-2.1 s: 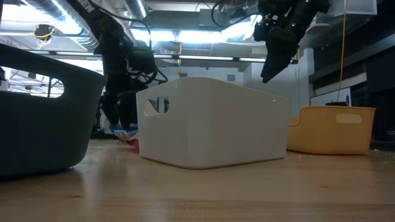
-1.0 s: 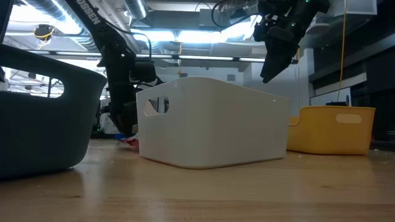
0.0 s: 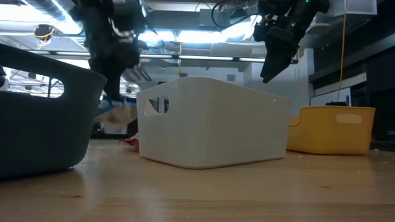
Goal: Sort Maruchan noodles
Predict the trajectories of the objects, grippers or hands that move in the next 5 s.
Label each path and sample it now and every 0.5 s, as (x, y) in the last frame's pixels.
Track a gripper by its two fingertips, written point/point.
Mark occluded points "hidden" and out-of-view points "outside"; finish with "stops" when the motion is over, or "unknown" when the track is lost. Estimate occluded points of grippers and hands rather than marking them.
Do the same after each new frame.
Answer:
blue ramen packet: (115, 113) (100, 72) (80, 37) (56, 48) (38, 66) (31, 84) (36, 97) (36, 97) (36, 97) hidden hidden
dark green plastic basket: (34, 112) (34, 112) (34, 112) (34, 112) (34, 112) (34, 112) (34, 112) (34, 112) (34, 112) (19, 113) (7, 113)
robot's left gripper: (117, 100)/(117, 100) (97, 61)/(97, 61) outside outside outside outside outside outside (50, 70)/(52, 69) outside/(0, 91) outside
robot's right gripper: (261, 75)/(265, 81) (261, 75)/(265, 81) (261, 75)/(264, 81) (261, 75)/(264, 81) (262, 75)/(264, 81) (262, 74)/(263, 81) (262, 74)/(263, 80) (248, 58)/(248, 70) (243, 71)/(241, 82) (243, 73)/(240, 83) (244, 74)/(241, 84)

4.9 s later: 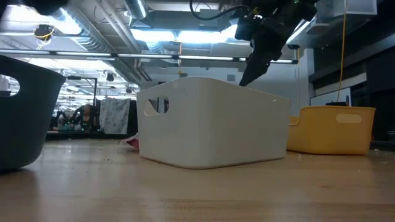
robot's left gripper: outside outside outside outside (145, 20)/(147, 17) (175, 67)/(180, 62) (198, 105)/(200, 102) (195, 124)/(197, 124) (152, 91)/(152, 90) (132, 63)/(136, 59) (122, 64)/(126, 60)
robot's right gripper: (244, 74)/(241, 84) (244, 76)/(241, 84) (243, 76)/(240, 84) (238, 76)/(237, 82) (238, 76)/(239, 83) (244, 65)/(248, 69) (255, 50)/(263, 54) (248, 67)/(256, 72) (239, 112)/(244, 112) (239, 130)/(240, 128) (192, 117)/(196, 119)

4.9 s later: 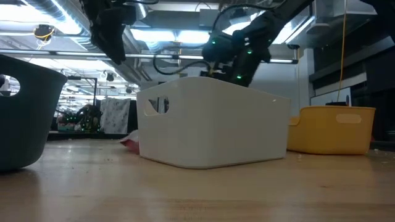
red ramen packet: (153, 141) (145, 141) (145, 141) (118, 140) (97, 140) stops
robot's left gripper: (121, 64)/(125, 61) (124, 63)/(128, 59) (125, 62)/(130, 59) (125, 62)/(130, 58) (125, 86)/(132, 80) (139, 111)/(146, 106) (141, 141)/(148, 139) (147, 144)/(153, 143) (157, 146)/(157, 146) (158, 110)/(158, 110) (122, 48)/(122, 48)
robot's right gripper: (208, 130)/(211, 129) (200, 91)/(207, 90) (235, 137)/(240, 132) (174, 105)/(179, 112) (203, 77)/(205, 85) (235, 47)/(239, 53) (254, 23)/(259, 31) (255, 26)/(261, 34) (255, 26)/(260, 34) (255, 26)/(259, 34) (253, 25)/(256, 32)

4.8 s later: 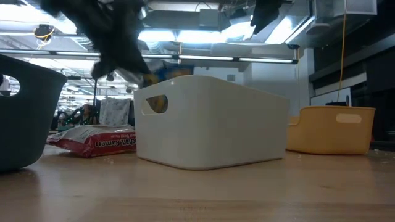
blue ramen packet: (167, 90) (93, 52) (32, 24) (23, 37) (14, 49) (8, 59) stops
robot's left gripper: (149, 75)/(149, 75) (76, 1)/(76, 1) outside outside outside outside outside outside outside (75, 16)/(80, 11) (75, 26)/(80, 22)
robot's right gripper: (253, 25)/(257, 33) (252, 24)/(255, 32) (251, 22)/(254, 31) (250, 21)/(253, 30) (250, 21)/(253, 30) (250, 16)/(251, 28) (239, 10)/(239, 29) (181, 28)/(182, 53) (101, 30)/(109, 53) (96, 59)/(96, 60) (74, 72)/(74, 72)

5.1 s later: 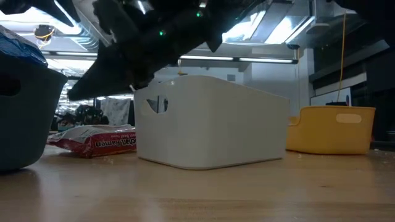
blue ramen packet: (10, 60) (3, 65) hidden hidden hidden hidden hidden hidden hidden hidden hidden
red ramen packet: (96, 141) (96, 141) (96, 141) (96, 141) (96, 141) (95, 140) (95, 140) (96, 137) (99, 136) (119, 125) (150, 105)
robot's left gripper: (75, 27)/(80, 23) (75, 27)/(80, 23) (76, 27)/(80, 23) (74, 28)/(79, 25) (75, 29)/(80, 24) (97, 73)/(107, 64) (98, 130)/(114, 122) (109, 152)/(126, 143) (120, 148)/(121, 147) (147, 128)/(147, 128) (170, 98)/(170, 98)
robot's right gripper: (71, 86)/(72, 86) (48, 80)/(48, 80) (16, 37)/(16, 37) (93, 25)/(93, 25) (194, 6)/(194, 6) (245, 0)/(243, 10) outside/(248, 5) outside/(249, 5) outside/(251, 2) outside outside

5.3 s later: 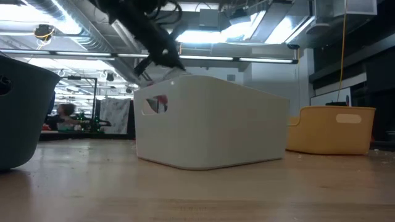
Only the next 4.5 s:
red ramen packet: (171, 92) (217, 68) (264, 61) (308, 76) (321, 100) (319, 121) stops
robot's left gripper: (185, 72)/(185, 72) (213, 43)/(213, 43) (251, 39)/(251, 39) (298, 49)/(298, 49) (300, 80)/(301, 78) (282, 88)/(286, 81) (249, 69)/(252, 63) (221, 83)/(225, 76) (221, 107)/(229, 102) (217, 130)/(227, 129)
robot's right gripper: outside outside outside outside outside outside (311, 29)/(314, 39) (284, 47)/(290, 55) (280, 59)/(289, 65) (280, 59)/(289, 65)

